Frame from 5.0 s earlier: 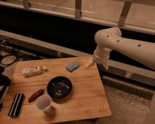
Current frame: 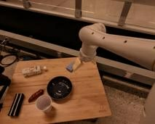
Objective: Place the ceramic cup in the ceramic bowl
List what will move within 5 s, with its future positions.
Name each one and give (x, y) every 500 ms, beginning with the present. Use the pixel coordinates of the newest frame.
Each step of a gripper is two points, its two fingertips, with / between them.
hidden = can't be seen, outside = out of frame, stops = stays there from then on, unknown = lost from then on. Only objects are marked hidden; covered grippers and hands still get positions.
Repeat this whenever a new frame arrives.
robot's right gripper: (75, 70)/(91, 64) (73, 71)/(90, 65) (72, 72)/(89, 65) (71, 73)/(87, 66) (69, 74)/(86, 66) (67, 75)/(83, 67) (65, 76)/(82, 67) (64, 77)/(81, 68) (63, 79)/(80, 69) (63, 81)/(79, 70) (62, 83)/(78, 72)

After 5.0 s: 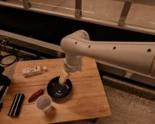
robot's right gripper: (62, 83)/(78, 72) (61, 85)/(76, 73) (60, 87)/(75, 74) (58, 88)/(73, 75) (56, 90)/(71, 76) (55, 91)/(70, 77) (53, 93)/(68, 78) (53, 95)/(67, 80) (52, 97)/(66, 81) (52, 99)/(65, 82) (51, 101)/(65, 84)

